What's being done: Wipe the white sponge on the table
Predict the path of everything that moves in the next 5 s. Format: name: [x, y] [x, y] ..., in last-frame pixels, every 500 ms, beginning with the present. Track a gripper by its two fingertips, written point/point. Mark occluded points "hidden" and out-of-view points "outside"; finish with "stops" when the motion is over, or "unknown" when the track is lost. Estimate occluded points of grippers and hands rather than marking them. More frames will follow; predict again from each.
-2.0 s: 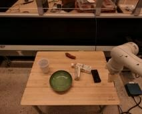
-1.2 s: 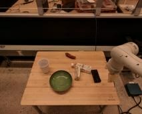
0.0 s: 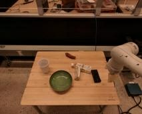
robot's right gripper: [109, 81]/[106, 68] [107, 79]/[102, 66] [107, 78]/[101, 65] [105, 72]/[98, 60] [104, 70]/[96, 59] [94, 68]/[84, 60] [90, 69]/[79, 64] [86, 70]/[75, 69] [83, 69]/[72, 69] [84, 71]/[73, 70] [83, 73]/[72, 72]

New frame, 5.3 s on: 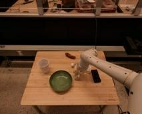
white sponge: [77, 73] [79, 74] [86, 79] [90, 84] [84, 87] [78, 90] [75, 89] [76, 86] [81, 85] [88, 90] [89, 95]
robot's right gripper: [81, 73]/[74, 72] [80, 73]/[77, 73] [88, 79]/[85, 79] [93, 83]/[90, 82] [86, 85]/[83, 85] [80, 89]/[77, 89] [76, 87]/[73, 87] [78, 84]/[75, 84] [84, 84]/[81, 83] [91, 89]/[89, 89] [92, 94]/[89, 94]

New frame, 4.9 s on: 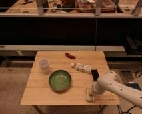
white sponge: [90, 95] [84, 97] [76, 95] [75, 90] [77, 87] [83, 87] [91, 89] [90, 95] [86, 96] [81, 93] [75, 91]
robot's right gripper: [93, 94]/[90, 93] [86, 96]/[83, 96] [78, 92]/[75, 92] [77, 89]/[74, 89] [78, 84]/[75, 84] [88, 85]/[85, 84] [95, 89]/[92, 89] [94, 95]/[91, 95] [86, 96]/[83, 96] [78, 95]/[75, 95] [76, 89]/[73, 89]

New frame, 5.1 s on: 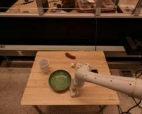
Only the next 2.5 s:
white sponge: [74, 91] [78, 87] [81, 87] [88, 93] [88, 96] [81, 98]
robot's right gripper: [76, 88]/[73, 88] [81, 85]/[78, 85] [90, 89]/[87, 88] [94, 93]/[91, 93] [94, 96]/[91, 95] [86, 97]/[83, 97]

